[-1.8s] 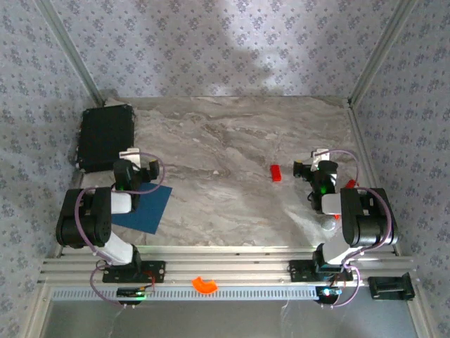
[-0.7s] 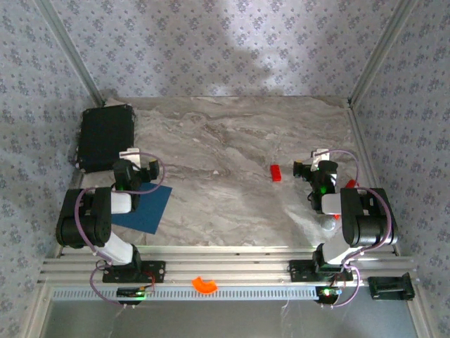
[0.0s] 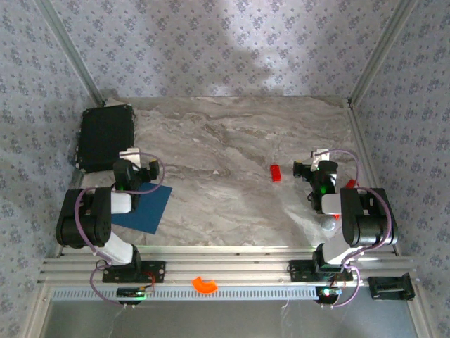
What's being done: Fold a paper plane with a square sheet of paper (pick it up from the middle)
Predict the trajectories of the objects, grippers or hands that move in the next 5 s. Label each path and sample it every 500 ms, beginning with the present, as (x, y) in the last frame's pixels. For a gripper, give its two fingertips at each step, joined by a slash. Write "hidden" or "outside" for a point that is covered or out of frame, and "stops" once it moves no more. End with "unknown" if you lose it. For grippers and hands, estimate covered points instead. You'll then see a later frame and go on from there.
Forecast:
blue square paper sheet: (141, 206) (141, 206) (141, 206) (141, 206) (141, 206) (141, 206) (143, 205) (150, 202) (158, 199) (166, 196) (175, 194)
robot's left gripper: (128, 163)/(152, 161) (128, 163)/(152, 161) (128, 163)/(152, 161) (128, 163)/(152, 161) (129, 163)/(152, 161) (133, 162)/(156, 162) (108, 172)/(127, 157) (134, 211)/(149, 192) (150, 214)/(166, 198) (173, 206)/(189, 190) (158, 196)/(179, 187)
robot's right gripper: (300, 161)/(324, 162) (300, 161)/(324, 162) (300, 161)/(324, 162) (300, 161)/(324, 162) (300, 161)/(324, 162) (297, 160)/(321, 160) (298, 153)/(319, 160) (282, 174)/(300, 183) (282, 175)/(299, 186) (274, 180)/(290, 190) (262, 183)/(280, 192)

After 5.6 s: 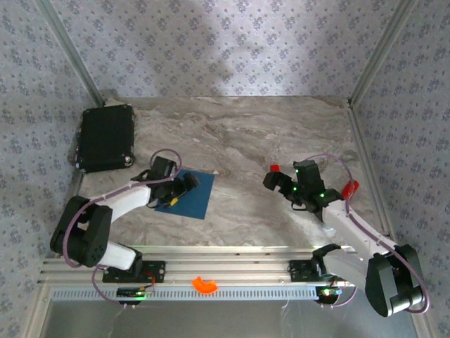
blue square paper sheet: (185, 192) (192, 194) (199, 195) (199, 195) (199, 195) (199, 195) (199, 195) (199, 194) (204, 194) (209, 194) (218, 194)
robot's left gripper: (177, 200)/(195, 186) (186, 193)/(207, 183) (181, 194)/(204, 196) (188, 191)/(211, 195) (186, 193)/(210, 196) (187, 194)/(210, 197) (188, 194)/(211, 197) (187, 194)/(209, 196) (191, 194)/(205, 195) (204, 189)/(212, 188) (224, 187)/(230, 183)

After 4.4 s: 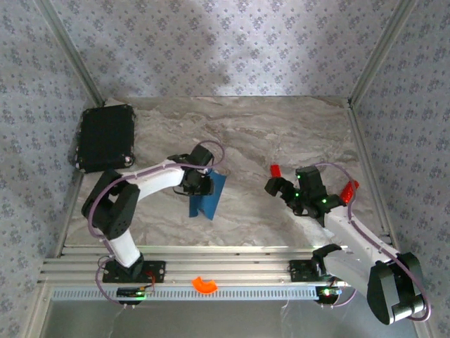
blue square paper sheet: (207, 194) (216, 194) (226, 194) (225, 195) (220, 197) stops
robot's left gripper: (200, 192)/(209, 192) (221, 185)/(227, 182) (224, 194)/(230, 191) (214, 198)/(226, 193) (204, 198)/(217, 195) stops
robot's right gripper: (268, 187)/(285, 200) (271, 185)/(288, 199) (266, 185)/(283, 199) (260, 183)/(276, 194) (255, 183)/(269, 192) (252, 188)/(265, 195) (244, 191)/(255, 196) (243, 193)/(251, 197) (243, 194)/(251, 197) (242, 197)/(248, 200) (236, 197)/(240, 199)

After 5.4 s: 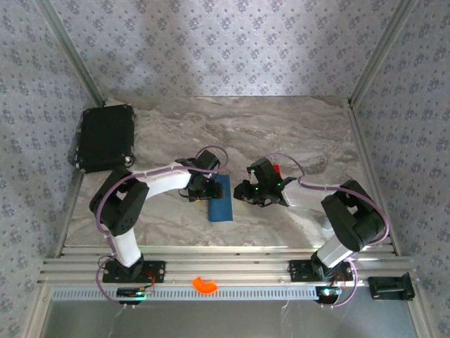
robot's right gripper: (234, 196)/(238, 197) (243, 191)/(244, 192) (248, 192)/(250, 193) (248, 192)/(250, 193) (247, 192)/(249, 193) (241, 195)/(242, 196) (230, 193)/(230, 193) (232, 191)/(232, 191) (227, 193)/(227, 193) (227, 195)/(227, 195) (230, 197)/(230, 197)

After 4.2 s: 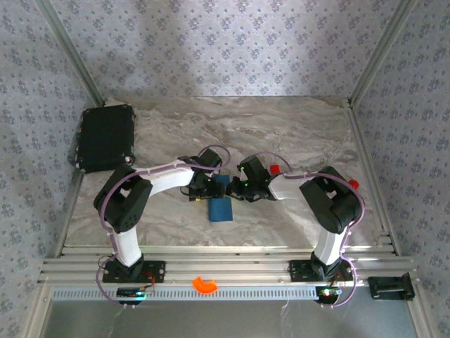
blue square paper sheet: (220, 198) (223, 199) (225, 201) stops
robot's left gripper: (200, 201)/(218, 199) (201, 200)/(218, 199) (206, 195)/(222, 193) (213, 194)/(225, 192) (213, 198)/(223, 196) stops
robot's right gripper: (226, 194)/(226, 194) (227, 196)/(227, 196) (232, 199)/(232, 199) (234, 200)/(234, 200) (234, 200)/(234, 200) (236, 187)/(238, 187) (256, 187)/(259, 189) (255, 189)/(258, 190) (254, 190)/(257, 191) (251, 193)/(254, 194) (243, 193)/(246, 195)

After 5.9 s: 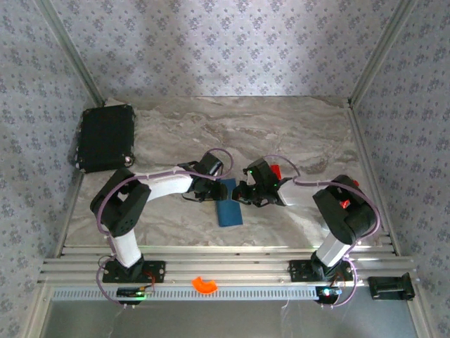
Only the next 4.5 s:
blue square paper sheet: (229, 202) (229, 203) (237, 201) stops
robot's left gripper: (211, 199)/(222, 198) (212, 199)/(222, 199) (213, 193)/(225, 192) (230, 185)/(230, 185) (236, 194)/(236, 194) (230, 200)/(230, 200) (229, 192)/(229, 192) (227, 191)/(227, 191) (229, 185)/(229, 185) (229, 186)/(229, 186)
robot's right gripper: (232, 198)/(232, 198) (232, 202)/(232, 202) (241, 201)/(241, 201) (244, 200)/(244, 200) stops

